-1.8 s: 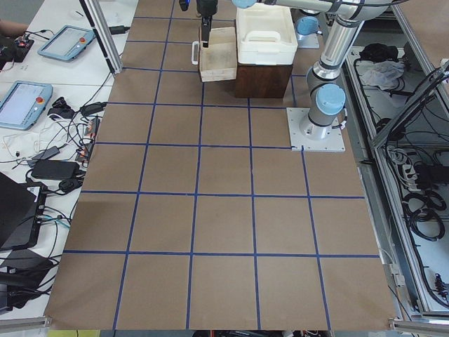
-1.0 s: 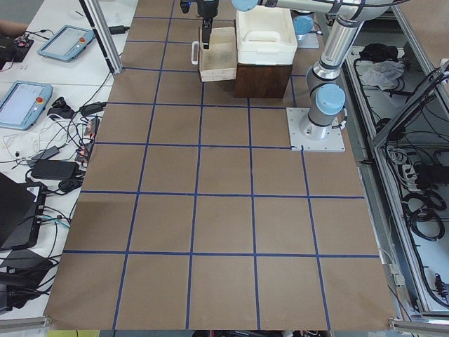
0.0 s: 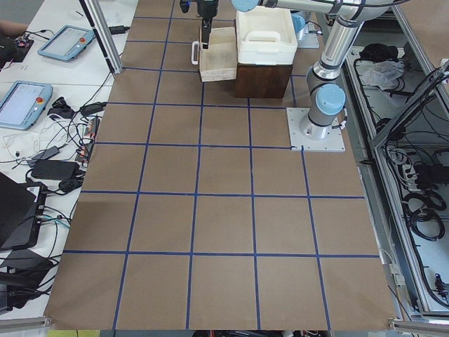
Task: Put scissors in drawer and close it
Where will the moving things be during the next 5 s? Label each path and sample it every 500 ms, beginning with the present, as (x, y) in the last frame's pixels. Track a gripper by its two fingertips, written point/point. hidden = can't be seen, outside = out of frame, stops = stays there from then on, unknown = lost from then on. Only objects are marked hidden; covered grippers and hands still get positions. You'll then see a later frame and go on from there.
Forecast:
robot's right gripper: (214, 2)/outside (213, 1)/outside (211, 1)/(199, 0) (210, 2)/(200, 1) (209, 2)/(201, 2) (208, 2)/(203, 2) outside outside outside outside (219, 10)/(214, 10)

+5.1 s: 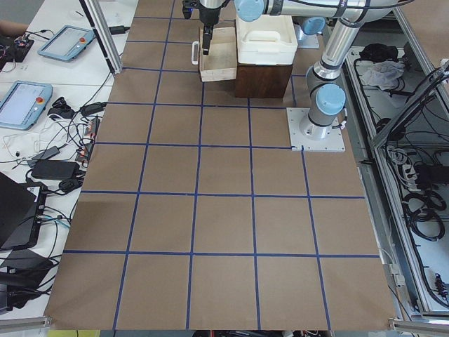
robot's left gripper: (206, 55)/(208, 41) (205, 56)/(208, 42) (205, 57)/(208, 42) (205, 57)/(208, 42) (205, 57)/(208, 43) (205, 58)/(208, 43) (204, 58)/(207, 43) (200, 57)/(203, 42) (192, 51)/(196, 37) (191, 57)/(194, 43) (185, 61)/(188, 47)
robot's right gripper: (219, 12)/(214, 11) (222, 31)/(217, 31) (223, 44)/(218, 45) (223, 46)/(219, 47) (225, 46)/(217, 47) (226, 44)/(214, 44) (219, 28)/(204, 26) (216, 10)/(201, 3) outside outside outside

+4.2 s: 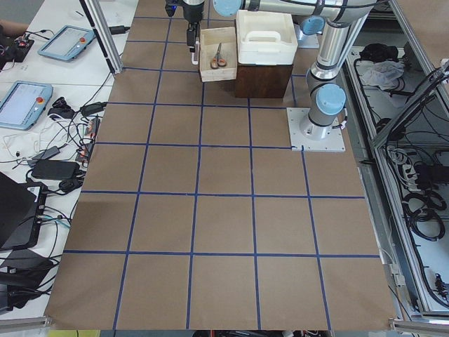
robot's left gripper: (193, 53)/(196, 38) (188, 59)/(191, 45) (184, 64)/(188, 50) (182, 68)/(185, 55) (181, 71)/(184, 59) (183, 71)/(185, 59) (186, 71)/(188, 58) (190, 71)/(191, 58) (193, 70)/(194, 57) (195, 70)/(196, 56) (197, 68)/(198, 55)

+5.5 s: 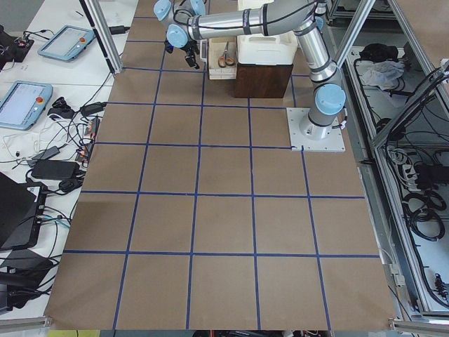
wooden drawer with white handle: (226, 53) (230, 53) (235, 53) (239, 52) (244, 52) (248, 52) (250, 52) stops
robot's left gripper: (198, 68)/(199, 55) (203, 67)/(203, 54) (207, 67)/(208, 54) (211, 68)/(211, 54) (216, 66)/(216, 53) (220, 67)/(221, 53) (224, 67)/(225, 54) (227, 66)/(228, 53) (226, 65)/(227, 52) (209, 61)/(209, 47) (197, 52)/(199, 38)

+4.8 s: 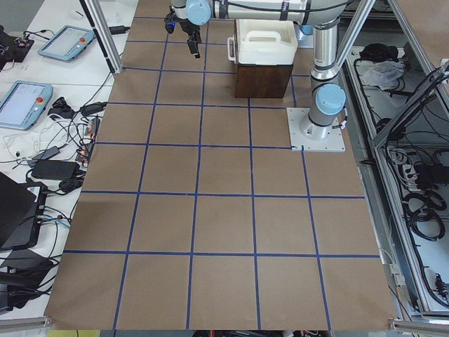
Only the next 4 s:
robot's left gripper: (199, 58)/(200, 44) (198, 45)/(200, 30) (202, 46)/(204, 32) (204, 46)/(206, 32) stops

